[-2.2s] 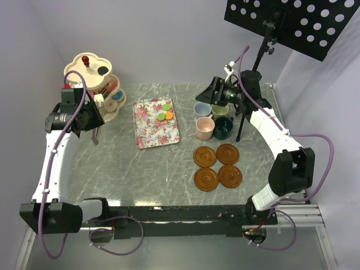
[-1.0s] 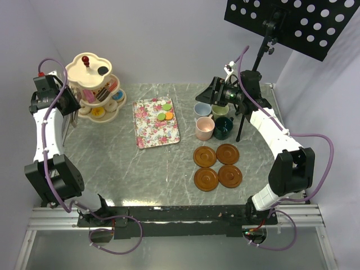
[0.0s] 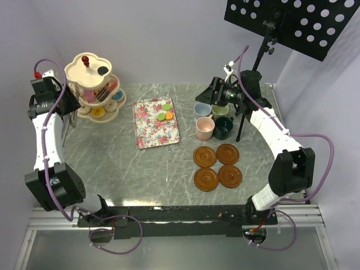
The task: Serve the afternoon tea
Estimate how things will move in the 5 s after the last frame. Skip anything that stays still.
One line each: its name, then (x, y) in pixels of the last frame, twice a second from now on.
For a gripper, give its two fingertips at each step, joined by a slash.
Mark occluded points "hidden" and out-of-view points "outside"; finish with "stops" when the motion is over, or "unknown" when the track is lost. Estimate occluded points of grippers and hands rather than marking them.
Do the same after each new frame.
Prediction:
metal tongs: (74, 106) (90, 122) (124, 128) (151, 129) (152, 128) (151, 127) (148, 126) stops
robot's left gripper: (70, 108)/(79, 104) (87, 125)/(95, 121) (126, 127)/(135, 126) (149, 129)/(158, 130) (150, 129)/(159, 130) (147, 128)/(156, 128) (147, 126)/(153, 127) (145, 121)/(150, 121) (143, 125)/(152, 124) (145, 121)/(154, 121) (144, 125)/(152, 124)

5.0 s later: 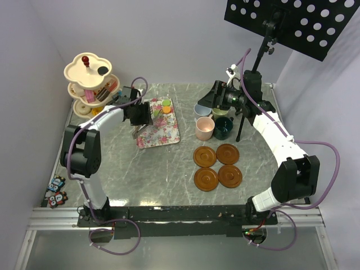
metal tongs: (146, 124) (145, 123) (144, 123) (140, 117) (120, 99) (100, 90) (90, 94) (96, 93) (125, 104) (152, 116) (157, 118)
green macaron: (157, 113) (157, 113) (156, 112) (150, 102) (123, 76) (96, 66) hidden hidden (91, 82) stops
robot's left gripper: (144, 125)/(152, 124) (143, 124)/(152, 123) (145, 125)/(151, 124) (141, 116)/(146, 115) (116, 95)/(123, 93) (91, 92)/(98, 89) (86, 96)/(95, 91) (87, 94)/(95, 90) (134, 96)/(142, 95) (152, 122)/(160, 121) (155, 120)/(163, 119)

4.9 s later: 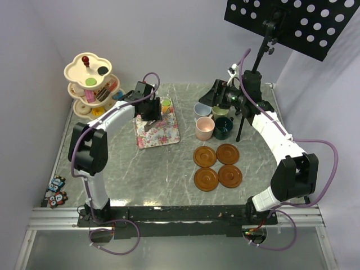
metal tongs: (156, 118) (157, 118) (157, 120) (154, 116) (133, 97) (109, 86) (96, 91) (88, 96) (89, 94) (88, 91) (81, 89)
orange macaron: (165, 110) (165, 109) (165, 109) (160, 103) (135, 76) (106, 64) (89, 68) (81, 76) (85, 75) stops
robot's left gripper: (154, 120)/(162, 120) (155, 120)/(163, 120) (155, 122)/(163, 121) (155, 119)/(161, 118) (131, 96)/(137, 94) (107, 86)/(113, 83) (91, 94)/(98, 90) (84, 97)/(90, 94) (86, 95)/(93, 92) (83, 94)/(94, 89) (68, 87)/(79, 81)

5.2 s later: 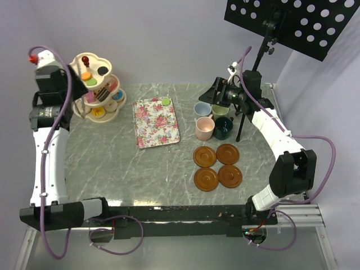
metal tongs: (79, 88) (141, 101) (155, 112) (156, 115) (158, 117) (157, 116) (155, 115) (154, 116) (154, 119) (155, 121) (155, 122)
robot's left gripper: (71, 88)/(83, 83) (142, 99)/(152, 98) (152, 114)/(161, 113) (154, 119)/(162, 118) (156, 118)/(163, 117) (158, 116)/(164, 115) (155, 116)/(162, 115) (150, 116)/(160, 115) (147, 120)/(159, 121) (145, 117)/(159, 120) (149, 117)/(158, 120)

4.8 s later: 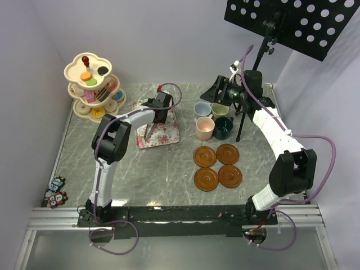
metal tongs: (155, 121) (155, 122) (152, 121) (150, 119) (140, 106) (121, 97) (104, 93) (101, 91) (99, 89) (99, 89) (96, 86)
robot's left gripper: (148, 117)/(159, 120) (151, 118)/(158, 120) (151, 125)/(157, 125) (148, 118)/(154, 118) (139, 107)/(145, 107) (114, 91)/(121, 89) (98, 90)/(105, 88) (95, 92)/(105, 89) (94, 92)/(104, 89) (93, 92)/(105, 88) (91, 90)/(103, 87)

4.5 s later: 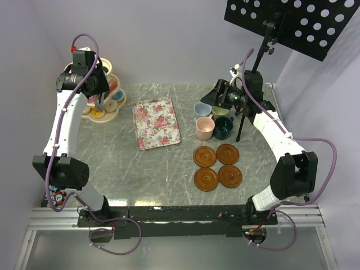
metal tongs: (99, 89) (95, 85) (106, 86) (125, 96) (139, 121) (142, 139) (148, 161) (154, 194) (151, 201) (160, 160) (168, 125)
green macaron: hidden hidden hidden (142, 176) (148, 217) (148, 236) stops
robot's left gripper: (93, 92)/(105, 88) (91, 89)/(102, 86) (95, 86)/(106, 84) (118, 83)/(129, 83) (138, 133)/(147, 132) (135, 134)/(145, 133) (143, 162)/(153, 162) (154, 199)/(163, 201) (150, 210)/(160, 212) (153, 154)/(163, 152) (159, 132)/(168, 130)
robot's right gripper: (202, 100)/(211, 102) (202, 100)/(211, 102) (201, 100)/(211, 102) (201, 100)/(211, 103) (201, 100)/(211, 103) (198, 109)/(209, 110) (199, 123)/(211, 122) (202, 130)/(213, 128) (195, 148)/(206, 139) (197, 142)/(210, 133) (201, 144)/(216, 136)

